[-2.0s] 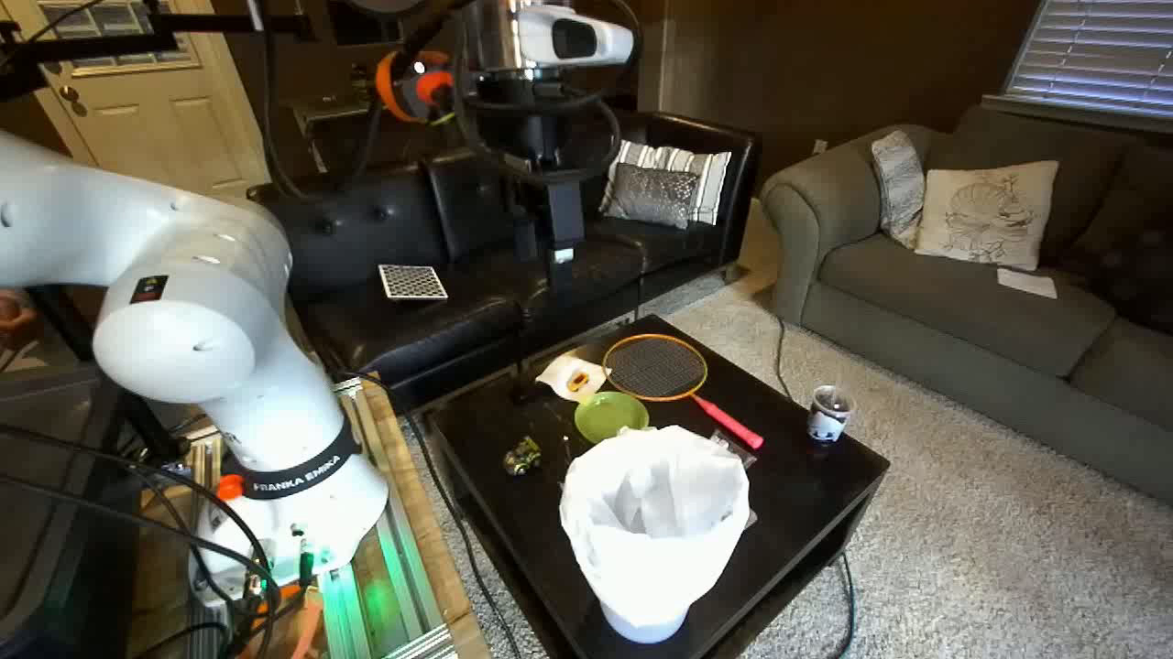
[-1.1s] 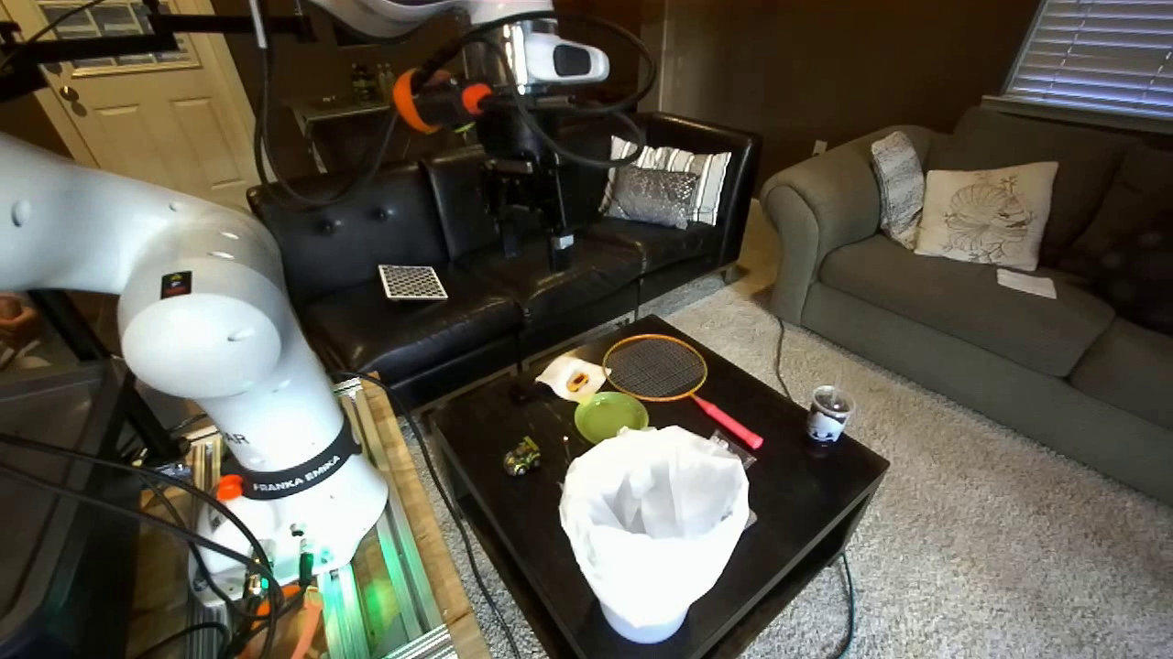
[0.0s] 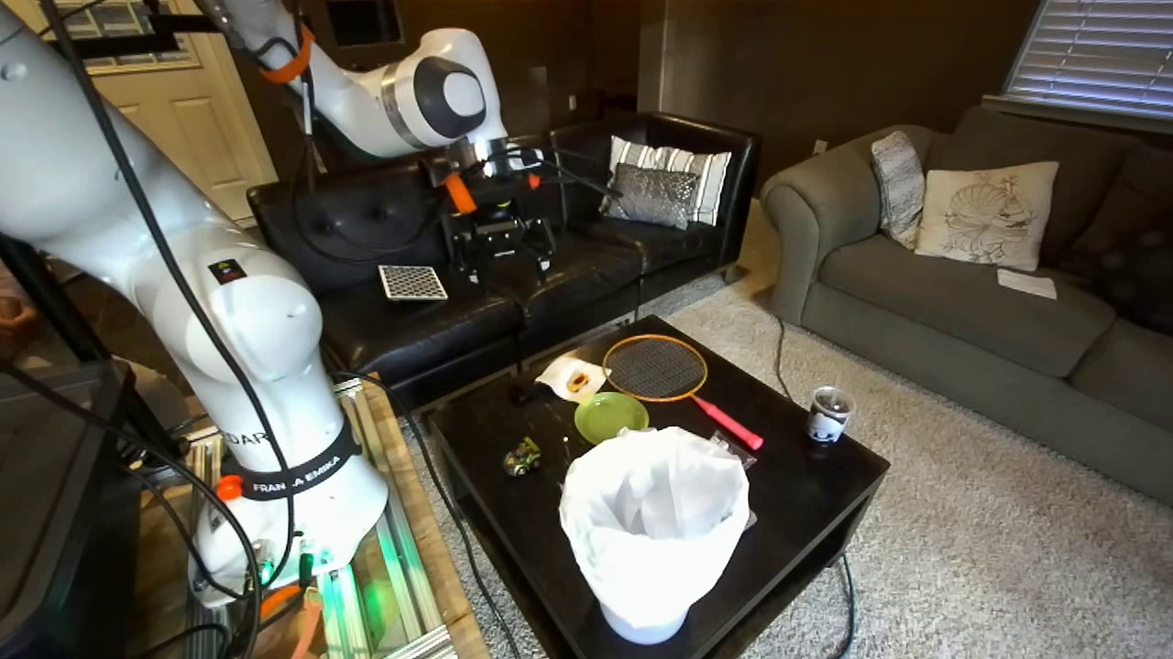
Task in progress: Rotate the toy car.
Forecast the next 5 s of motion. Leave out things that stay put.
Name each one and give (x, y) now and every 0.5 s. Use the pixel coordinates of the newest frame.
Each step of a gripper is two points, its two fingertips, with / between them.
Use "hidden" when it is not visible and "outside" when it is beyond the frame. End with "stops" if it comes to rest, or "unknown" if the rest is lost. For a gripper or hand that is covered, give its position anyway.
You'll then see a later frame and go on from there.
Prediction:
gripper: (546, 283)/(493, 294) (547, 282)/(494, 294) (520, 285)/(473, 302) (503, 319)/(467, 338) (516, 340)/(486, 357) (512, 345)/(483, 364) (502, 376)/(480, 398) (505, 398)/(488, 420) (507, 406)/(490, 428) (511, 413)/(498, 438) (513, 425)/(503, 451)

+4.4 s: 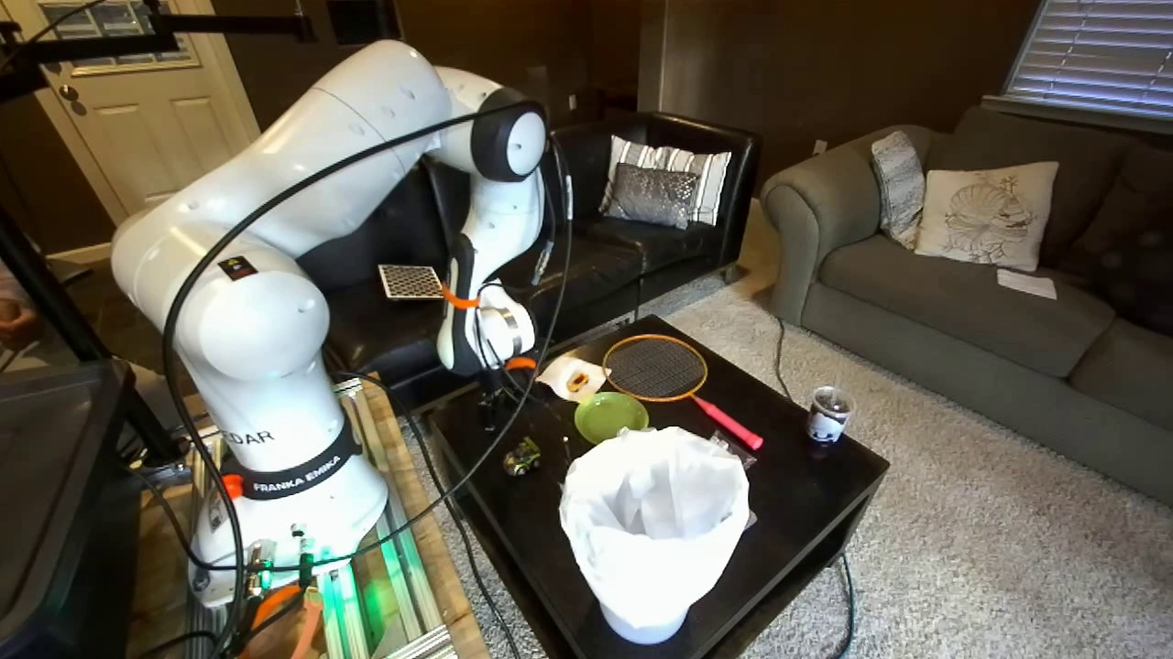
gripper: (510, 411)/(496, 435) (513, 422)/(503, 448) (511, 434)/(501, 460) (521, 440)/(513, 466) (527, 442)/(520, 468) (528, 444)/(523, 466) (529, 445)/(525, 463) (529, 446)/(525, 463) (525, 447)/(517, 464) (533, 449)/(518, 464) (537, 451)/(515, 461)

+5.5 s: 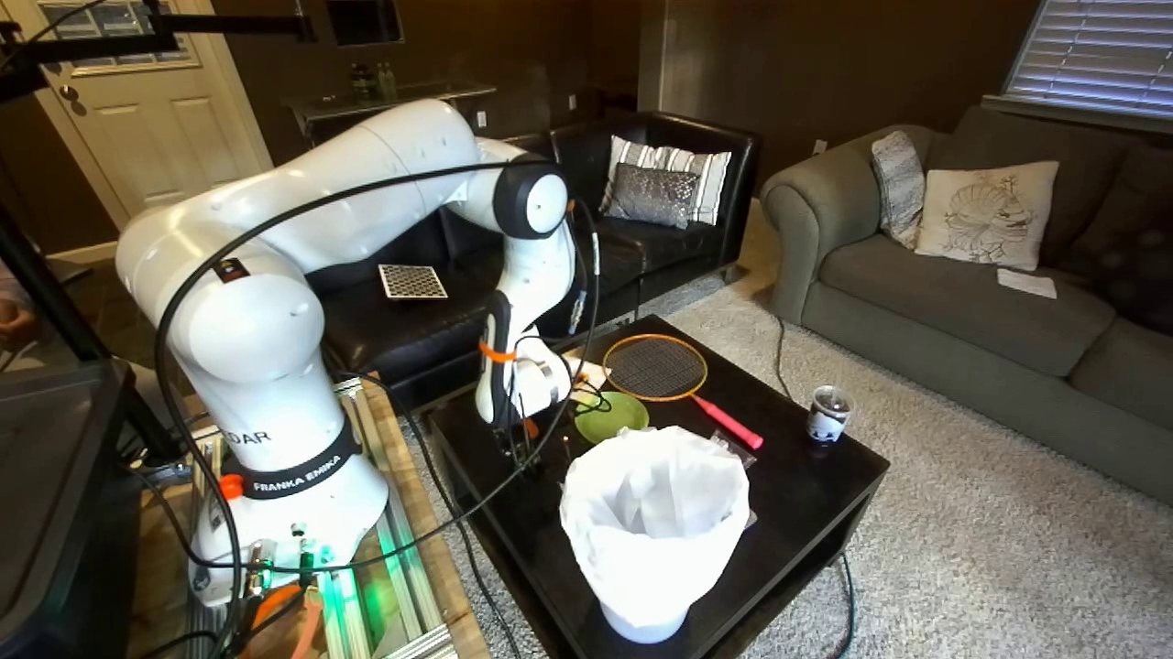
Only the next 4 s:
gripper: (538, 452)/(514, 459) (537, 451)/(503, 461) (536, 449)/(500, 461) (540, 427)/(503, 439) (542, 393)/(504, 398) (505, 391)/(466, 390) (489, 380)/(450, 376) (495, 366)/(457, 364) (494, 367)/(456, 365)

